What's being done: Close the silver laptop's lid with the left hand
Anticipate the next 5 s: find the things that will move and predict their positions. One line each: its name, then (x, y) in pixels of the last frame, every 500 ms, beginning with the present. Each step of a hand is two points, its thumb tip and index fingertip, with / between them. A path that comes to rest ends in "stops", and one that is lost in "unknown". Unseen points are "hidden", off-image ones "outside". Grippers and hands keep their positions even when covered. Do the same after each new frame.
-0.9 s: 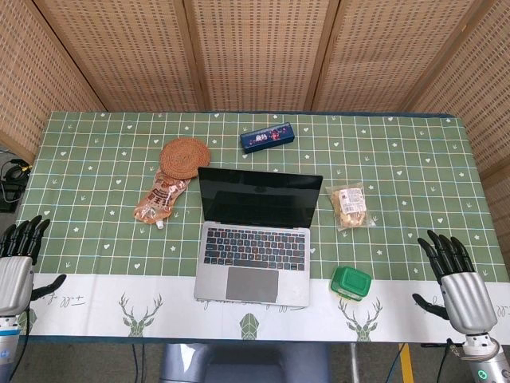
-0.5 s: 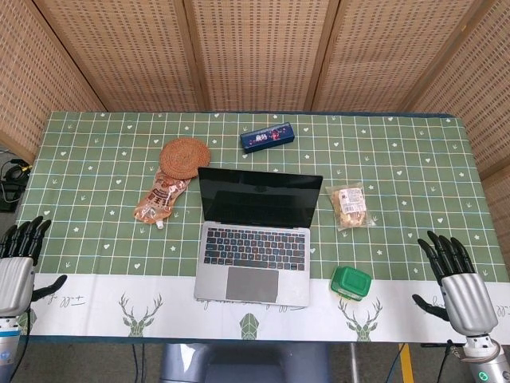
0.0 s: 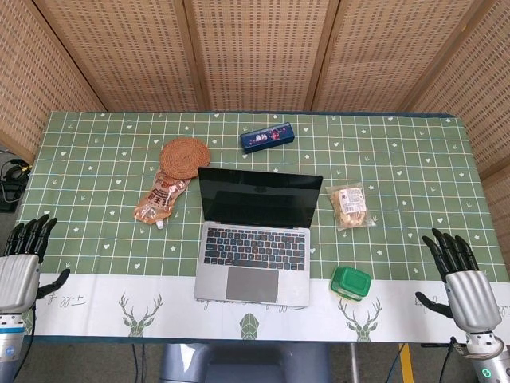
silver laptop: (256, 237) (256, 237) (256, 237) (256, 237) (256, 237) (256, 247) (254, 263) stops
left robot hand: (69, 270)/(56, 219) (92, 248)/(116, 183) (149, 214)/(192, 160) (194, 196)/(240, 151) (217, 196)/(261, 169) (221, 203)/(258, 189) (216, 241)/(253, 231) (207, 271)/(245, 266) (207, 276)/(242, 275) (205, 280)/(240, 278) (202, 279)/(240, 274)
right robot hand: (417, 294)/(423, 236) (421, 290)/(432, 232) (430, 284)/(444, 226) (435, 281)/(452, 222) (440, 278)/(458, 221) (438, 280)/(457, 222) (437, 282)/(456, 223) (435, 285)/(453, 226) stops

